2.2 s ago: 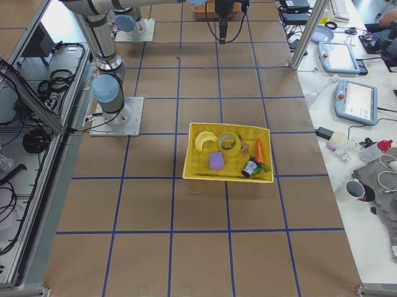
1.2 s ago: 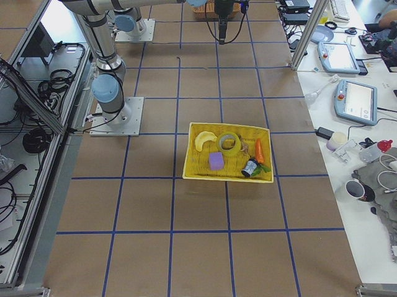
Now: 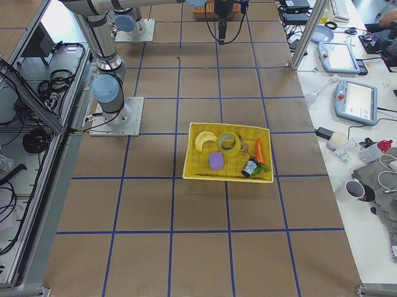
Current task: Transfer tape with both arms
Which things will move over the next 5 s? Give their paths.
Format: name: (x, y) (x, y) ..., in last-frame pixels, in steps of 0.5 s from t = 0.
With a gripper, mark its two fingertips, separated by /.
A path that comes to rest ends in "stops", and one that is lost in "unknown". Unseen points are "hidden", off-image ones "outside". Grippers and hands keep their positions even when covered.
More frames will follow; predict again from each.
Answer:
robot's right gripper: (222, 32)/(222, 44) (222, 32)/(221, 44) (222, 32)/(222, 44) (222, 33)/(222, 45) (223, 33)/(223, 46) (230, 46)/(232, 60) (234, 78)/(235, 94) (235, 111)/(235, 127) (228, 128)/(230, 144) (227, 130)/(229, 142) (228, 134)/(229, 138)

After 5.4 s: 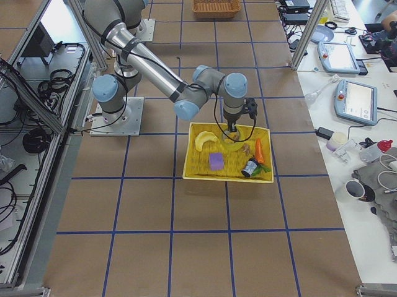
yellow tape roll: (233, 139) (227, 112) (222, 85) (219, 71) (220, 67) (221, 64) (221, 63) (221, 63) (221, 63) (221, 63) (224, 59)
robot's left gripper: outside outside outside outside outside outside outside (222, 3)/(225, 10) (228, 30)/(232, 38) (225, 47)/(229, 55) (221, 54)/(222, 60)
robot's right gripper: (230, 126)/(231, 130) (231, 96)/(231, 99) (224, 70)/(224, 73) (217, 57)/(216, 59) (220, 54)/(220, 56) (224, 52)/(222, 58) (231, 45)/(228, 56) (224, 43)/(223, 55) (215, 34)/(215, 46) (218, 33)/(219, 45) (219, 33)/(221, 45)

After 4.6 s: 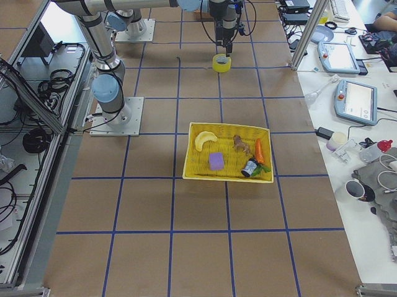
yellow tape roll: (221, 63) (224, 59) (227, 53) (230, 25) hidden hidden hidden hidden hidden hidden hidden
robot's left gripper: (224, 48)/(228, 57) (221, 54)/(222, 59) (226, 45)/(227, 47) (231, 17)/(231, 18) outside outside outside/(221, 0) outside outside outside outside

